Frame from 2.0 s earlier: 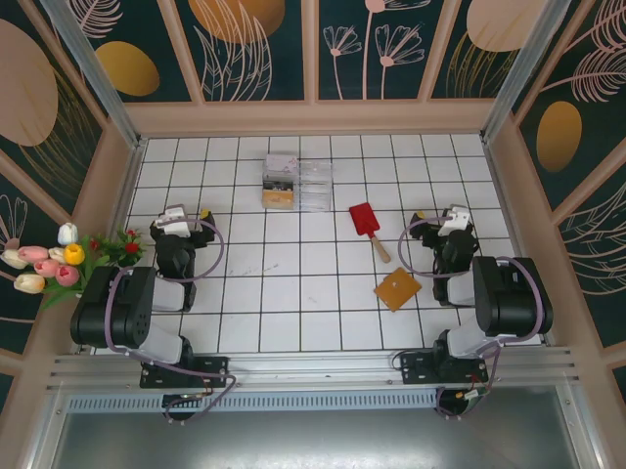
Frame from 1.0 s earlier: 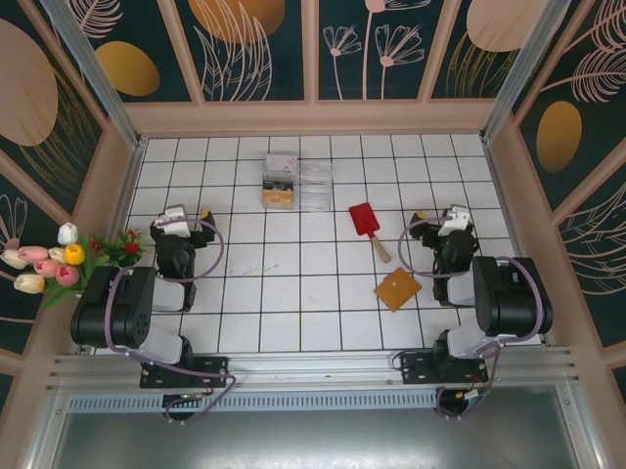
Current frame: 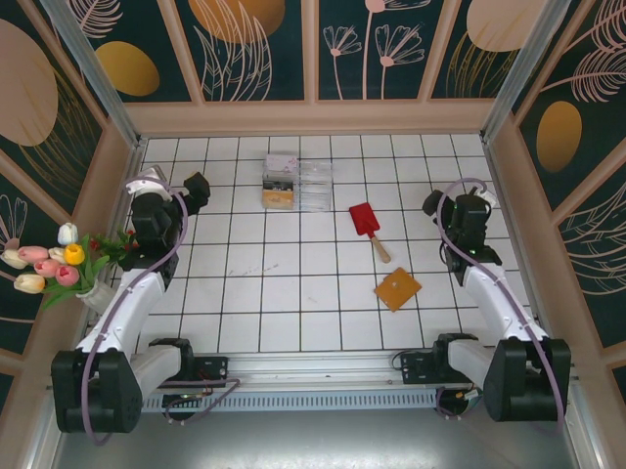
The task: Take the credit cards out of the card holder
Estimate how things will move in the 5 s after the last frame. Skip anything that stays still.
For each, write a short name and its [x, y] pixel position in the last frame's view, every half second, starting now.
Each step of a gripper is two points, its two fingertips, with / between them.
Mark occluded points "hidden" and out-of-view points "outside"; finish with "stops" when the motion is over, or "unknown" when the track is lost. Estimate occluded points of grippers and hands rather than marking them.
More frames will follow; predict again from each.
orange leather card holder: [398, 289] [398, 289] [373, 285] [348, 282] [327, 278] [323, 276] [322, 276] [327, 271] [335, 264] [323, 260] [321, 258]
robot's left gripper: [165, 189]/[196, 175] [174, 204]/[204, 190] [178, 207]/[207, 193] [179, 207]/[208, 193] [182, 207]/[211, 194] [194, 210]/[221, 198] [197, 209]/[224, 198] [198, 210]/[224, 199] [199, 213]/[226, 201] [201, 214]/[228, 202] [227, 223]/[250, 212]
robot's right gripper: [438, 197]/[466, 218] [390, 248]/[420, 267] [381, 274]/[413, 290] [363, 284]/[396, 296] [299, 265]/[331, 275] [313, 251]/[341, 257] [302, 262]/[324, 260] [321, 252]/[344, 252] [340, 259]/[365, 263] [312, 273]/[336, 276] [327, 252]/[350, 255]

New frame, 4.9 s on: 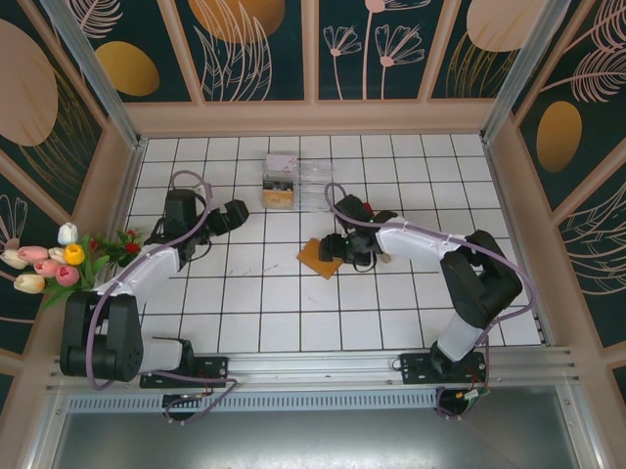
orange leather card holder: [321, 258] [321, 258] [314, 260] [310, 262] [310, 262] [310, 261] [309, 258] [309, 256] stops
robot's left gripper: [219, 220]/[244, 209] [259, 242]/[276, 229] [275, 264]/[287, 254] [288, 267]/[295, 261] [293, 267]/[299, 261] [297, 265]/[302, 261] [300, 260]/[302, 259] [299, 259]/[300, 258] [297, 258]/[298, 257] stops
robot's right gripper: [325, 257]/[349, 259] [320, 250]/[338, 252] [314, 259]/[329, 261] [315, 254]/[326, 255] [312, 256]/[323, 257] [311, 257]/[322, 259] [311, 255]/[324, 257] [310, 253]/[323, 255] [313, 251]/[326, 253] [323, 252]/[336, 254] [322, 250]/[328, 251]

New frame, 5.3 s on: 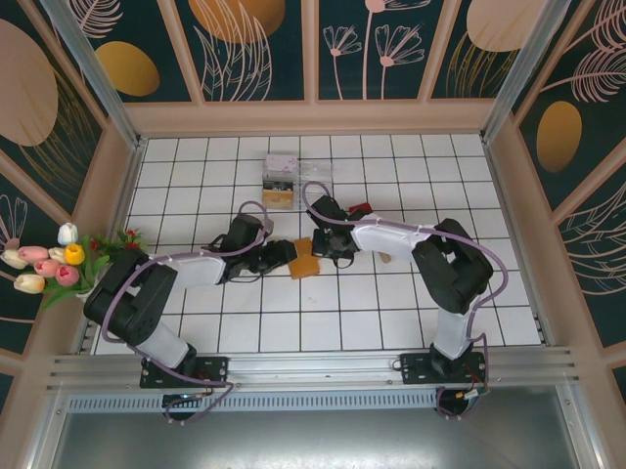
orange leather card holder: [303, 258] [298, 256] [290, 258] [287, 259] [287, 259] [289, 258] stops
robot's left gripper: [284, 260]/[296, 254] [252, 233]/[275, 219] [244, 235]/[268, 221] [256, 235]/[275, 224] [276, 250]/[285, 243] [296, 244]/[302, 241] [298, 247]/[303, 245] [297, 249]/[301, 247] [298, 249]/[300, 248] [284, 225]/[289, 222] [271, 254]/[275, 252]
robot's right gripper: [324, 250]/[325, 251] [311, 238]/[311, 238] [299, 239]/[299, 239] [304, 234]/[305, 234] [315, 237]/[315, 237] [328, 247]/[328, 247] [326, 245]/[331, 247] [313, 221]/[326, 227] [306, 250]/[309, 252] [307, 251]/[312, 253] [298, 246]/[303, 248]

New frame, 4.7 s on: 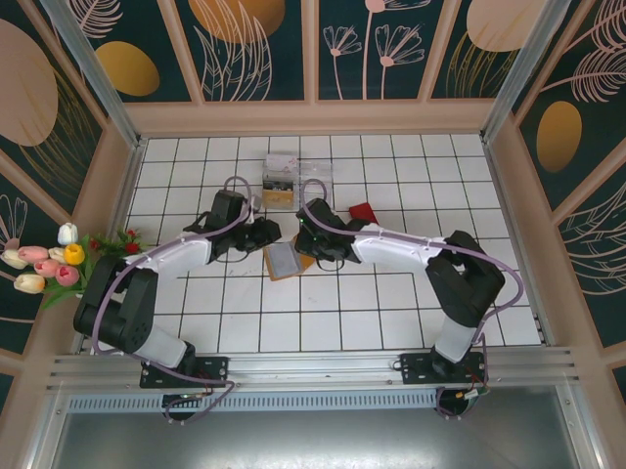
robot's left gripper: [276, 236]/[281, 234] [274, 256]/[277, 254] [276, 256]/[280, 254] [277, 254]/[284, 250] [278, 257]/[284, 254] [279, 260]/[284, 256] [284, 257]/[288, 255] [287, 255]/[290, 253] stops
robot's right gripper: [302, 244]/[307, 246] [300, 247]/[306, 249] [305, 256]/[316, 259] [305, 261]/[317, 265] [305, 261]/[317, 265] [306, 260]/[317, 265] [306, 260]/[316, 265] [306, 260]/[316, 264] [297, 255]/[314, 260] [290, 263]/[311, 265] [294, 264]/[312, 266]

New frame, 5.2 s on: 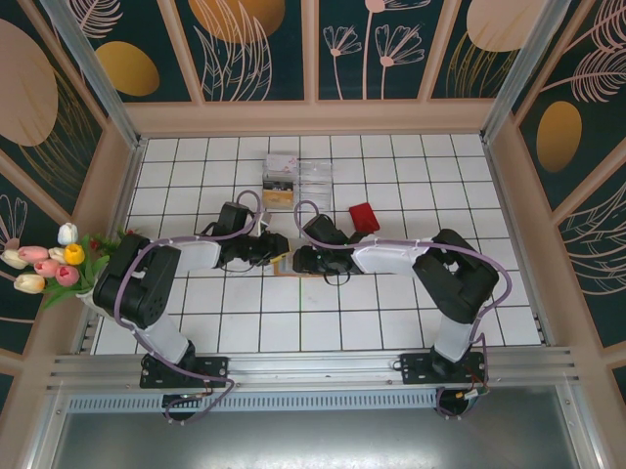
robot's left gripper: [286, 253]/[291, 249] [282, 247]/[286, 245] [289, 259]/[291, 257] [289, 259]/[291, 258] [291, 252]/[294, 250] [282, 242]/[288, 239] [274, 251]/[278, 249] [281, 255]/[283, 254] stops
robot's right gripper: [299, 264]/[313, 265] [302, 263]/[314, 264] [303, 261]/[315, 262] [315, 253]/[327, 257] [322, 252]/[335, 256] [311, 230]/[324, 234] [298, 247]/[303, 249] [300, 249]/[307, 251] [302, 254]/[307, 255] stops

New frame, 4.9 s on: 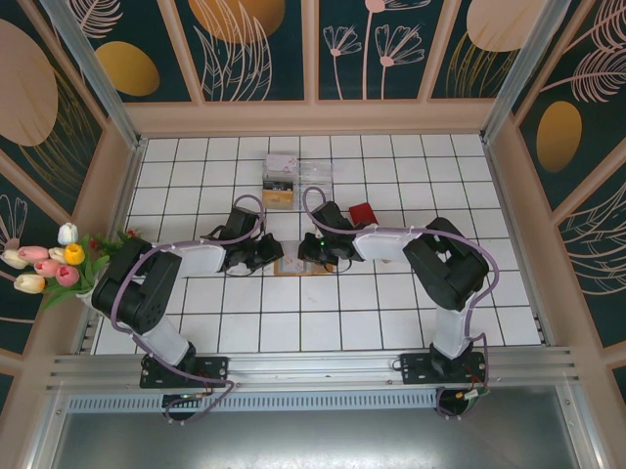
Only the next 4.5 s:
pale pink patterned credit card: [294, 258] [296, 258] [297, 257] [298, 257] [299, 257] [304, 257] [305, 257] [306, 255] [314, 240] [312, 213]
robot's left gripper: [280, 255]/[282, 254] [280, 255]/[281, 254] [280, 255]/[281, 254] [283, 248]/[286, 246] [285, 258]/[287, 257] [285, 258]/[288, 257] [285, 258]/[288, 257] [285, 259]/[288, 257] [282, 254]/[292, 249] [267, 213]/[286, 203]
robot's right gripper: [302, 255]/[305, 256] [303, 256]/[306, 256] [305, 256]/[309, 257] [303, 256]/[310, 258] [304, 256]/[309, 258] [312, 257]/[313, 257] [311, 256]/[315, 258] [309, 257]/[311, 258] [320, 241]/[321, 241] [320, 216]/[320, 216]

